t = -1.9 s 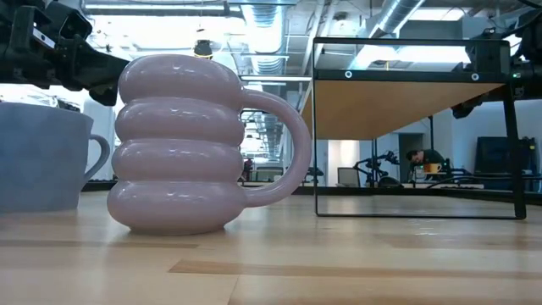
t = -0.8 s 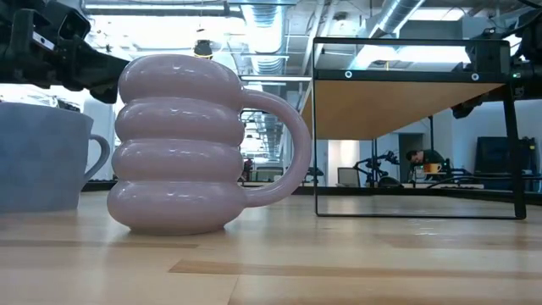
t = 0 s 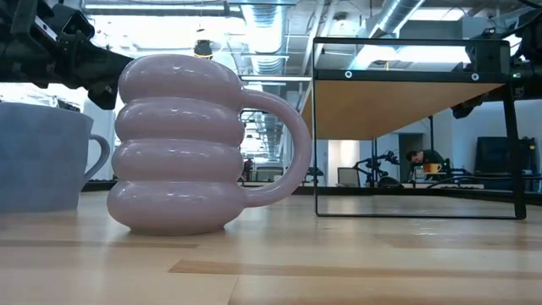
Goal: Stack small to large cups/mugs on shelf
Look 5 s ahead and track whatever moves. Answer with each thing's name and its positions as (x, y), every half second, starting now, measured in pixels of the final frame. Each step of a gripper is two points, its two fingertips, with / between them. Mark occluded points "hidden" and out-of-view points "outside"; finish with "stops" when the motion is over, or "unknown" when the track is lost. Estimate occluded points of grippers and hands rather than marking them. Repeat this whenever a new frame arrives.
robot's left gripper: (138, 68)/(138, 68) (145, 74)/(145, 74) (147, 73)/(147, 73) (149, 76)/(149, 76) (148, 82)/(149, 82) (147, 85)/(148, 85) (148, 77)/(149, 74) (152, 65)/(152, 59) (164, 71)/(165, 69) (172, 63)/(174, 58) (177, 52)/(176, 44)

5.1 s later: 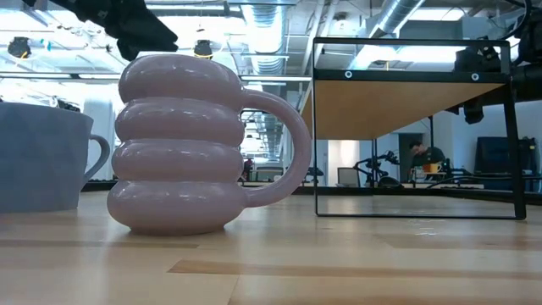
robot's left gripper: (179, 48)/(178, 40) (201, 38)/(198, 28) outside outside (203, 19)/(194, 3) (201, 27)/(193, 7) (216, 44)/(211, 22) (226, 60)/(220, 35) (217, 79)/(209, 58) (200, 98)/(192, 83) (195, 95)/(188, 77)

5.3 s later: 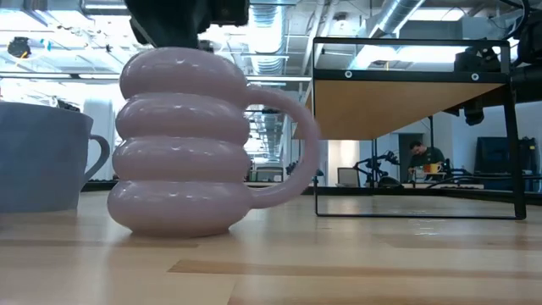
pink ribbed mug: (191, 144) (194, 141) (191, 142) (189, 137) (186, 132) (214, 116) (206, 116) (230, 120) (226, 72) (262, 38) (294, 46)
robot's left gripper: (199, 106)/(193, 88) (190, 116)/(183, 99) (190, 117)/(183, 101) (194, 121)/(187, 107) (200, 131)/(198, 127) (223, 117)/(222, 115) (219, 118)/(218, 115) (232, 116)/(231, 114) (224, 71)/(223, 70) (252, 28)/(252, 26) (281, 46)/(282, 46)

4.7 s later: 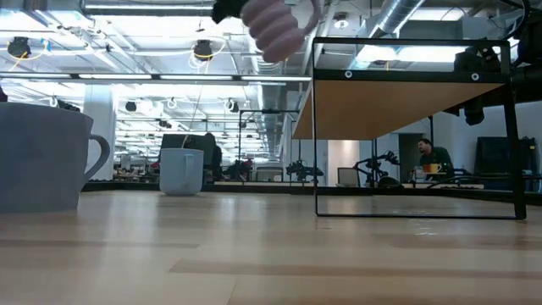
pink ribbed mug: (276, 24) (304, 60) (311, 81) (313, 84) (319, 90) (322, 91) (323, 88) (323, 87) (319, 87) (312, 91) (312, 92)
robot's left gripper: (264, 25)/(265, 24) (293, 57)/(293, 56) (300, 74)/(301, 73) (300, 77)/(301, 77) (304, 93)/(305, 93) (305, 92)/(306, 91) (305, 94)/(307, 92) (306, 94)/(307, 92) (304, 86)/(305, 85) (306, 83)/(308, 81) (313, 79)/(315, 77)

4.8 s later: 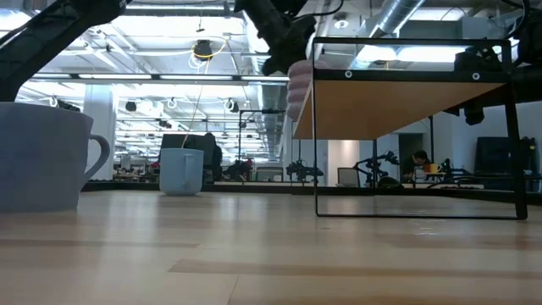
pink ribbed mug: (309, 91) (315, 92) (320, 92) stops
robot's left gripper: (307, 83)/(310, 80) (313, 79)/(316, 77) (314, 79)/(316, 76) (315, 78)/(318, 75) (315, 83)/(318, 81) (315, 83)/(318, 81) (317, 82)/(322, 78) (317, 69)/(322, 65) (303, 21)/(307, 16) outside outside

